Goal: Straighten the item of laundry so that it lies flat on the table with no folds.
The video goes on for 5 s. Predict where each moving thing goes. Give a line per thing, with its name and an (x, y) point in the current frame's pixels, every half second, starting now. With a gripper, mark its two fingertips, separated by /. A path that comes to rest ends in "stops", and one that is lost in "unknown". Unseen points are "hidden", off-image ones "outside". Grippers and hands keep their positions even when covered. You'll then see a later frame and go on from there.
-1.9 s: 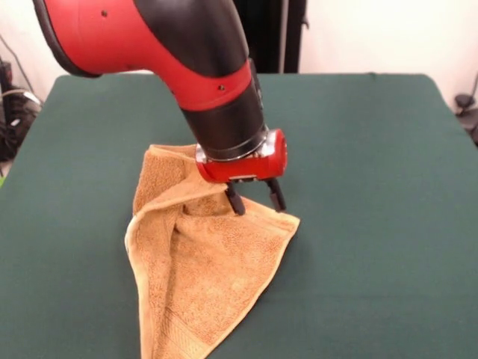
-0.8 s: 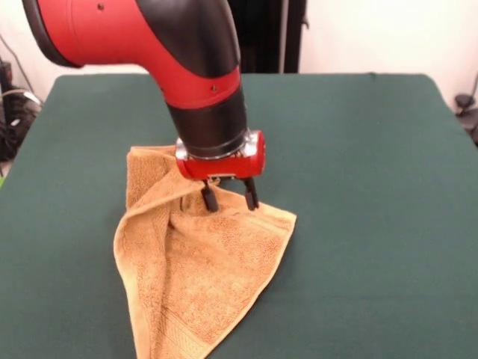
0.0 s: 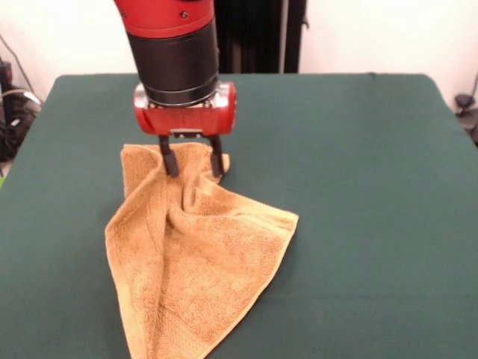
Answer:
orange towel: (190, 248) (187, 247) (187, 247) (186, 246) (180, 246) (169, 245) stops
gripper: (216, 176)/(183, 176) (201, 177)/(168, 176) (203, 179)/(170, 178) (207, 188)/(176, 187) (196, 214)/(166, 213) (189, 225)/(159, 224) (189, 223)/(159, 222) (202, 194)/(176, 191) (239, 156)/(214, 155) (243, 152)/(217, 151) (216, 176)/(188, 174)

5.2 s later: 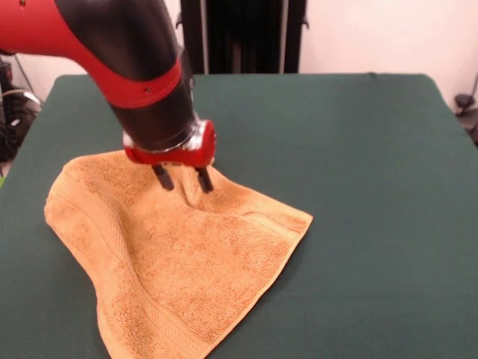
gripper: (205, 190)/(177, 188) (207, 211)/(181, 208) (205, 209)/(182, 207) (208, 206)/(185, 203) (224, 194)/(202, 192) (275, 168)/(253, 168) (296, 163)/(273, 164) (275, 189)/(250, 190) (268, 207)/(244, 208) (266, 208)/(243, 208) (263, 209)/(243, 208)

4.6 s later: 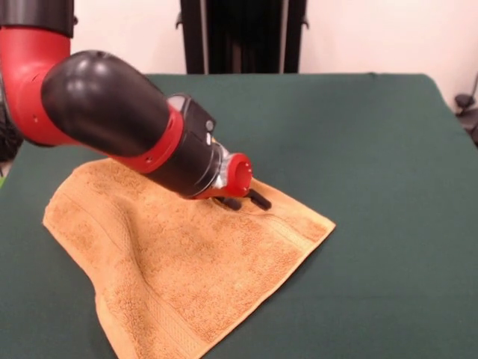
orange towel: (177, 238) (177, 238) (178, 238) (185, 237) (194, 236) stops
gripper: (266, 208)/(243, 208) (263, 209)/(243, 208) (263, 209)/(245, 208) (275, 204)/(257, 204) (301, 193)/(282, 193) (324, 185)/(304, 185) (343, 175)/(322, 176) (339, 125)/(313, 128) (285, 93)/(256, 95) (207, 127)/(176, 122) (145, 187)/(113, 180)

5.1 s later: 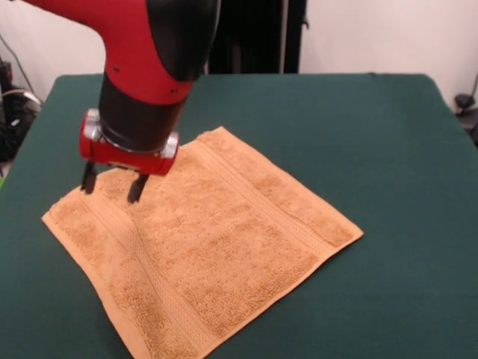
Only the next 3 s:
orange towel: (196, 236) (196, 236) (192, 239) (181, 245) (171, 250) stops
gripper: (130, 200)/(97, 193) (111, 233)/(79, 226) (105, 251)/(72, 244) (90, 260)/(57, 252) (78, 271)/(44, 263) (97, 253)/(69, 243) (156, 182)/(135, 175)

